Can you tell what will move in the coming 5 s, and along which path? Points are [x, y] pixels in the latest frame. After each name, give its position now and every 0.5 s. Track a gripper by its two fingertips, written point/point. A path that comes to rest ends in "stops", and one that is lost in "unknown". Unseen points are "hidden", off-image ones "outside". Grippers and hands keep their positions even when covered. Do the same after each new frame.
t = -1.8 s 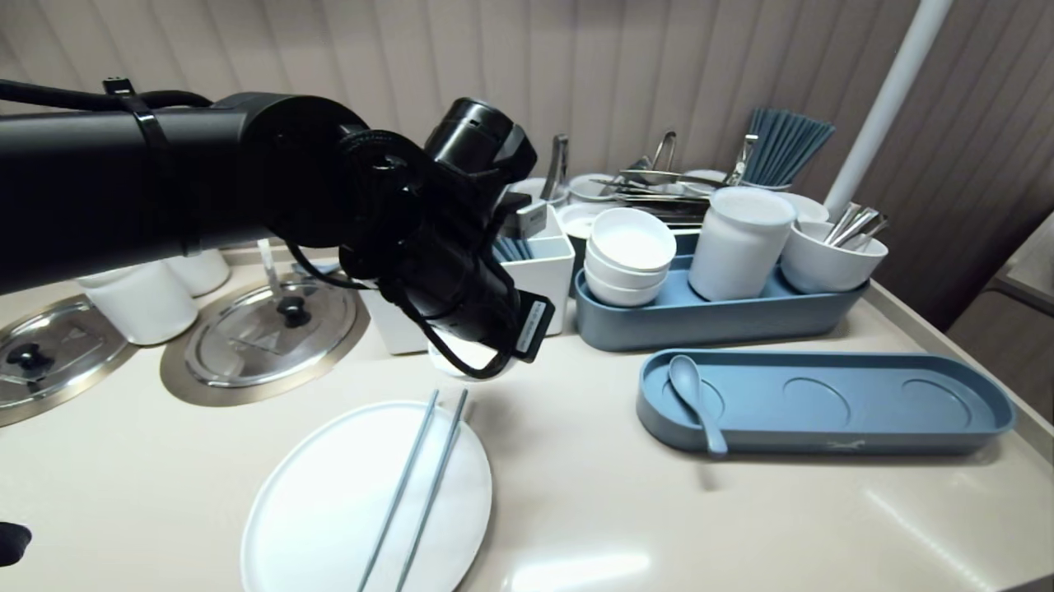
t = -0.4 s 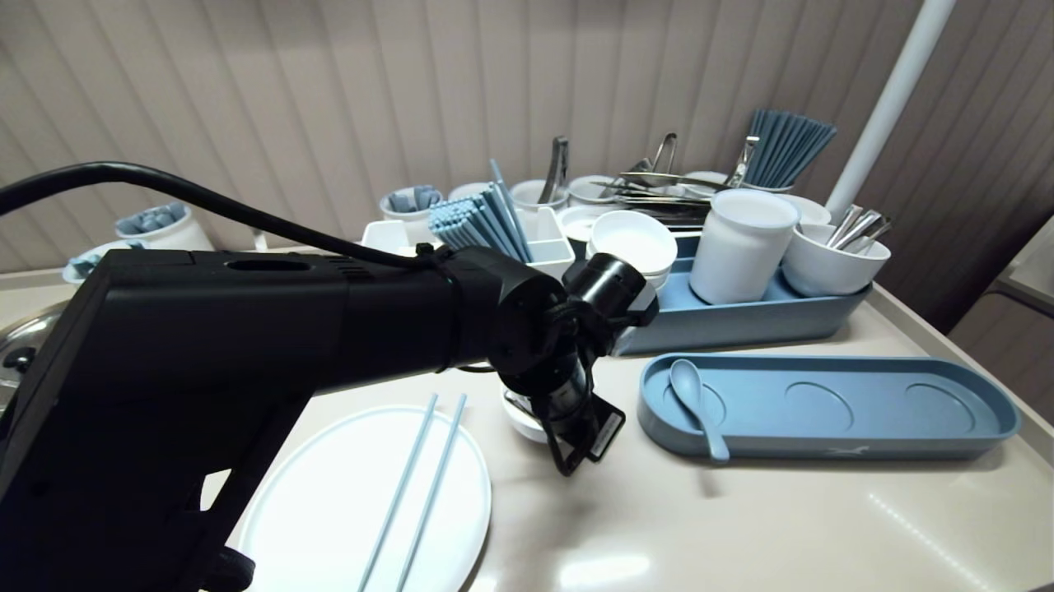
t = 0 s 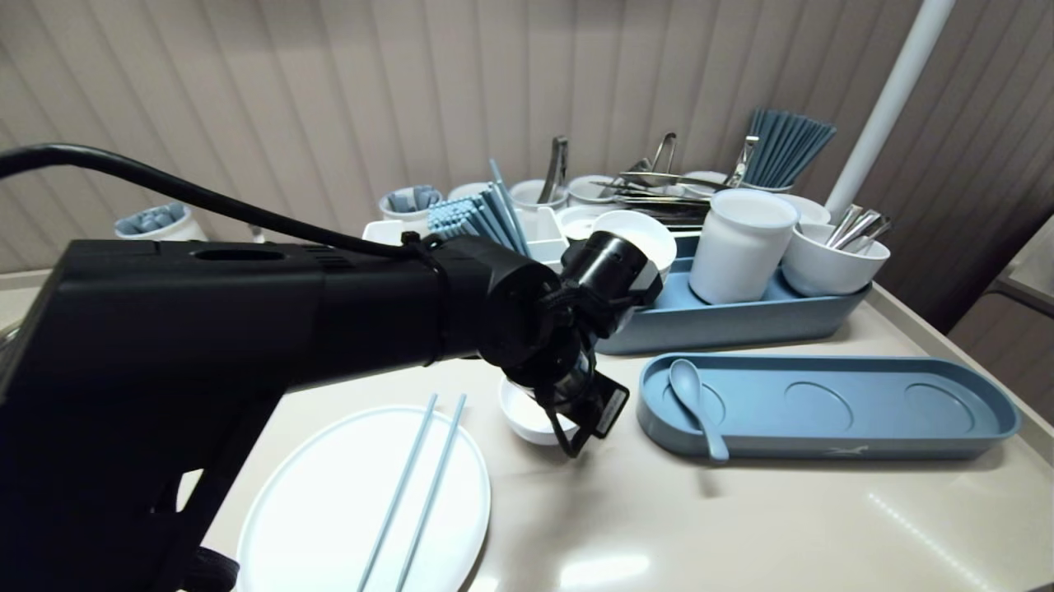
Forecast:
blue chopstick: [397, 497] [397, 497] [397, 497] [397, 497] [397, 497] [397, 497] [398, 493] [399, 484] [403, 463] [421, 388] [419, 257]
blue chopstick: [430, 497] [430, 497] [430, 497] [430, 497] [430, 497] [430, 497] [425, 493] [414, 485] [409, 463] [429, 382] [426, 248]
robot's left gripper: [558, 388]/[600, 413] [553, 324]/[555, 325] [408, 351]/[411, 351] [407, 418]/[430, 424] [406, 446]/[463, 463] [396, 449]/[464, 471] [414, 454]/[451, 465] [429, 459]/[435, 460] [427, 416]/[434, 417] [448, 340]/[455, 341] [419, 228]/[427, 228]

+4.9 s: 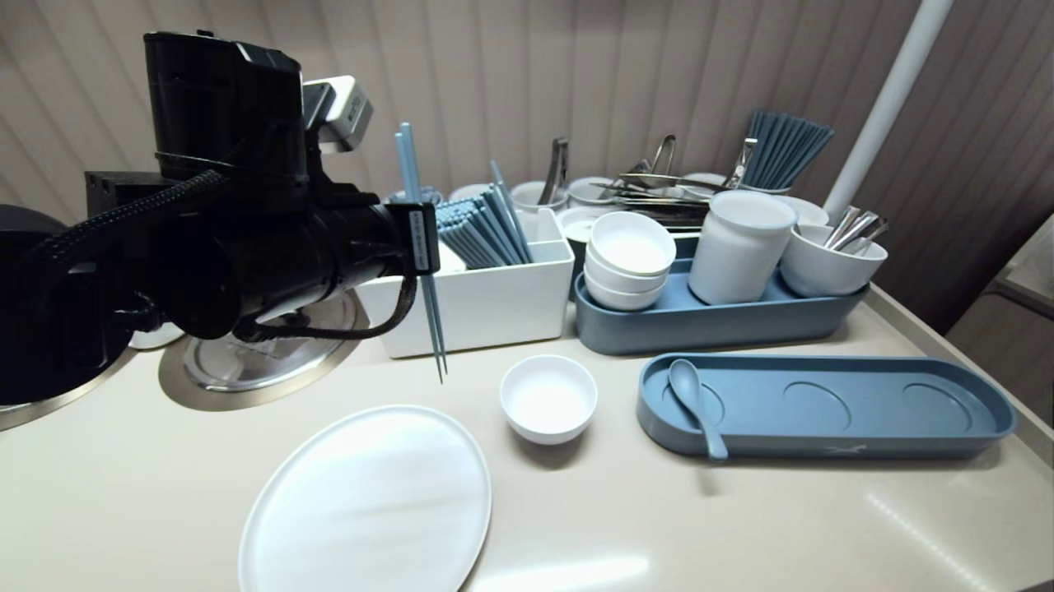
small white bowl: [548, 400] [548, 400] [529, 398] [501, 400] [494, 425] [496, 439] stops
blue chopstick: [420, 258] [414, 253] [416, 253] [419, 254] [418, 253] [430, 193] [454, 150] [471, 168] [473, 199] [474, 230] [476, 250]
blue chopstick: [427, 248] [421, 243] [422, 243] [426, 245] [425, 243] [436, 184] [460, 142] [477, 161] [478, 194] [479, 226] [482, 252]
robot's left gripper: [420, 230]/[428, 229] [415, 222]/[423, 222] [415, 220]/[423, 220] [417, 224]/[425, 224] [416, 223]/[424, 223] [430, 191]/[438, 190] [445, 103]/[454, 101] [474, 151]/[481, 150] [471, 171]/[478, 170] [472, 206]/[479, 206] [468, 219]/[478, 218]

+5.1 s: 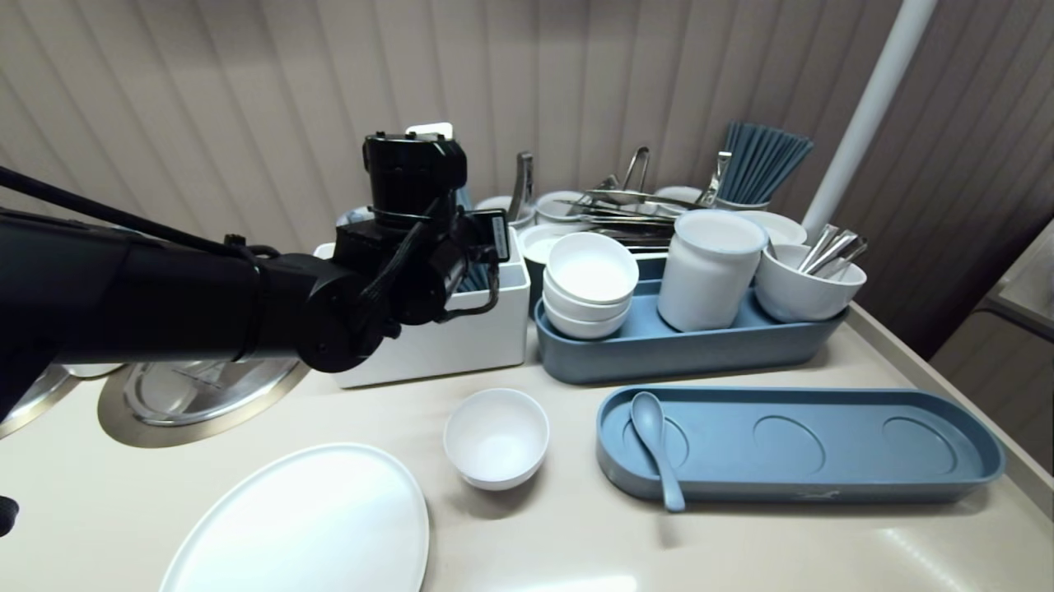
small white bowl: [496, 439] [496, 439] [496, 439] [496, 439] [496, 439] [496, 439] [495, 436] [492, 424] [492, 415] stops
robot's left gripper: [465, 220]/[481, 219] [441, 197]/[500, 190] [408, 184]/[491, 176] [378, 271]/[472, 284] [350, 291]/[451, 305] [328, 279]/[435, 290] [330, 290]/[436, 305] [331, 294]/[437, 314] [335, 290]/[443, 307] [324, 274]/[436, 285] [324, 274]/[436, 284]

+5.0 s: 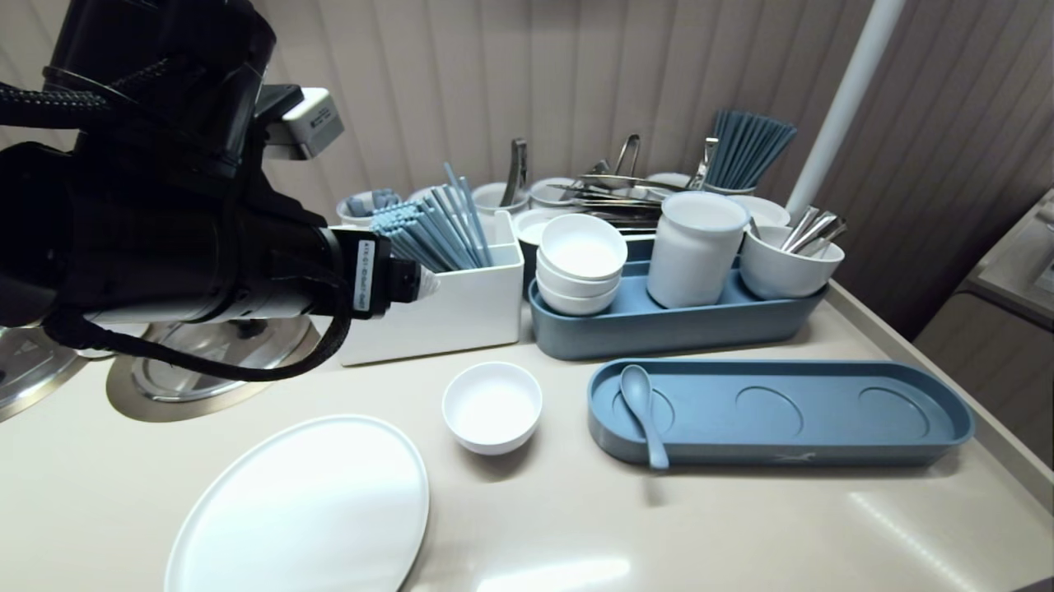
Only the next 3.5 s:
robot's left gripper: [324, 274]/[436, 284] [343, 279]/[410, 285] [370, 275]/[373, 275] [116, 249]/[121, 249] outside outside outside outside

